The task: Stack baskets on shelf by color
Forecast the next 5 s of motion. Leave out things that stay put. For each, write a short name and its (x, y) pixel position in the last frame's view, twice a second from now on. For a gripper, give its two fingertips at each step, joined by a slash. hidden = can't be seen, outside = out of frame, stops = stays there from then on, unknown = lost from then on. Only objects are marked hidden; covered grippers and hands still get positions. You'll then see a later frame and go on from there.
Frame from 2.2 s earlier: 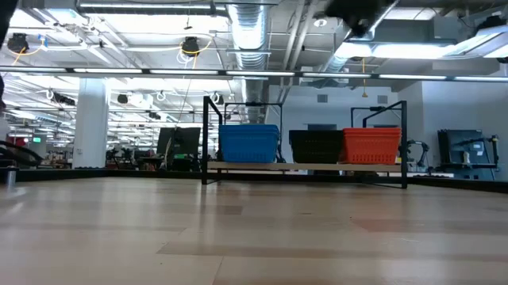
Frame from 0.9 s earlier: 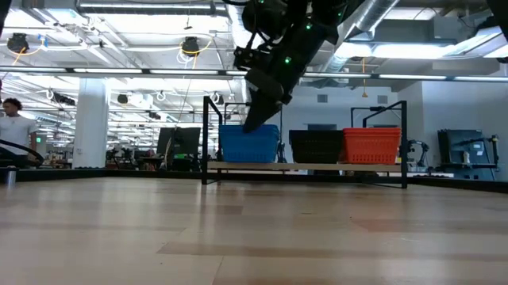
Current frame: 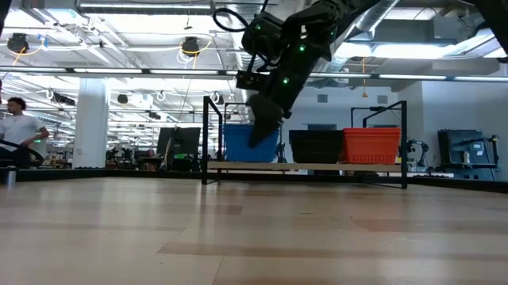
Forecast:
robot's right gripper: (252, 146)/(252, 146) (251, 145)/(251, 145) (235, 132)/(235, 132) (229, 112)/(229, 112) (247, 101)/(248, 101) (249, 102)/(249, 102) (253, 118)/(253, 118) (247, 133)/(247, 133) (238, 125)/(238, 125) (256, 132)/(256, 132) (266, 134)/(266, 134)

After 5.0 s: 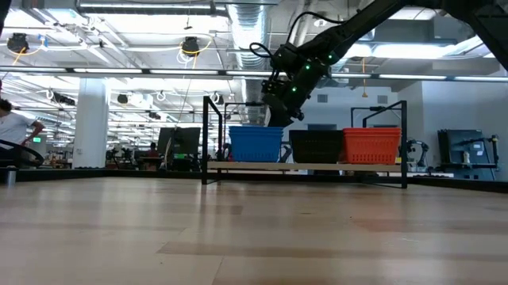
black plastic basket stack: (316, 146) (316, 146) (316, 146) (316, 146) (315, 146) (309, 146) stops
robot's right gripper: (266, 134)/(266, 134) (270, 122)/(270, 122) (294, 129)/(294, 129) (292, 133)/(292, 133) (300, 149)/(300, 149) (282, 142)/(282, 142) (279, 140)/(279, 140) (289, 142)/(289, 142) (291, 143)/(291, 143) (305, 152)/(305, 152) (297, 143)/(297, 143)

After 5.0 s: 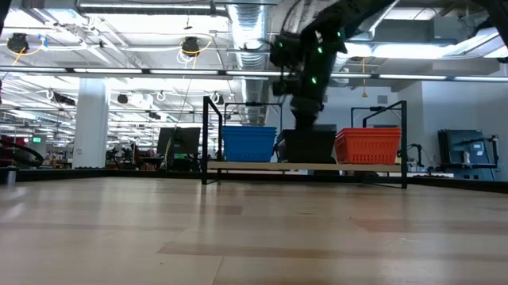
robot's right gripper: (297, 143)/(297, 143) (311, 90)/(311, 90) (371, 78)/(371, 78) (383, 122)/(383, 122) (388, 151)/(388, 151) (384, 144)/(384, 144) (373, 130)/(373, 130) (344, 113)/(344, 113) (333, 131)/(333, 131) (334, 118)/(334, 118) (346, 131)/(346, 131)

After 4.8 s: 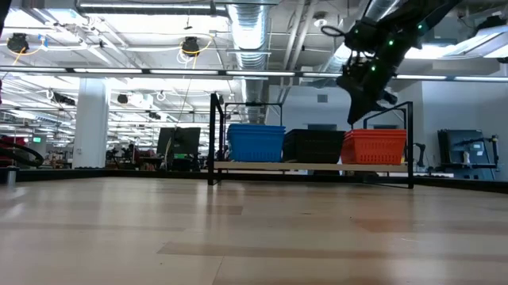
blue plastic basket stack: (256, 143) (248, 143) (243, 143) stops
black plastic basket stack: (314, 146) (306, 146) (302, 146) stops
red plastic basket stack: (373, 146) (364, 146) (360, 146) stops
wooden shelf with black frame: (310, 151) (300, 151) (296, 151) stops
robot's right gripper: (347, 121)/(347, 121) (338, 134)/(338, 134) (318, 102)/(318, 102) (337, 111)/(337, 111) (329, 112)/(329, 112) (328, 123)/(328, 123) (336, 123)/(336, 123) (336, 133)/(336, 133) (325, 133)/(325, 133) (333, 132)/(333, 132) (327, 134)/(327, 134)

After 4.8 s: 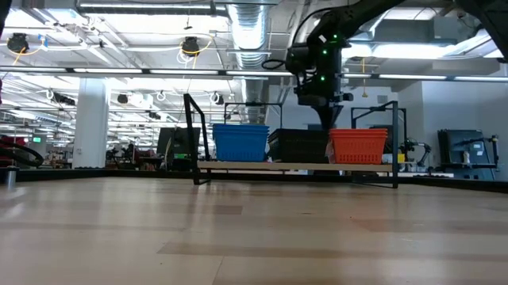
robot's left gripper: outside outside outside outside outside (195, 59)/(199, 57) (152, 80)/(155, 75) (131, 84)/(134, 77) (135, 81)/(138, 76) (137, 78)/(140, 74) (140, 85)/(142, 80)
robot's right gripper: (328, 132)/(328, 132) (337, 146)/(337, 146) (333, 153)/(333, 153) (330, 142)/(330, 142) (335, 58)/(335, 58) outside outside outside outside outside outside

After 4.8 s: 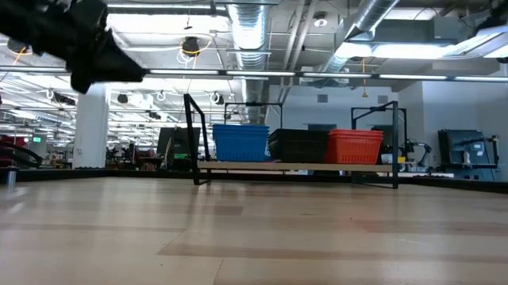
robot's left gripper: (144, 76)/(146, 72) (136, 74)/(135, 67) (135, 71)/(134, 65) (140, 74)/(138, 68) (140, 78)/(138, 72) (140, 78)/(139, 72) (139, 79)/(137, 72) (140, 96)/(139, 90) (140, 97)/(138, 90) (136, 88)/(132, 83) (135, 85)/(131, 79)
robot's right gripper: outside outside outside outside (419, 21)/(417, 23) (411, 48)/(408, 50) (408, 55)/(406, 56) (408, 65)/(406, 66) (408, 65)/(406, 66) (412, 52)/(410, 53) (421, 3)/(418, 5)

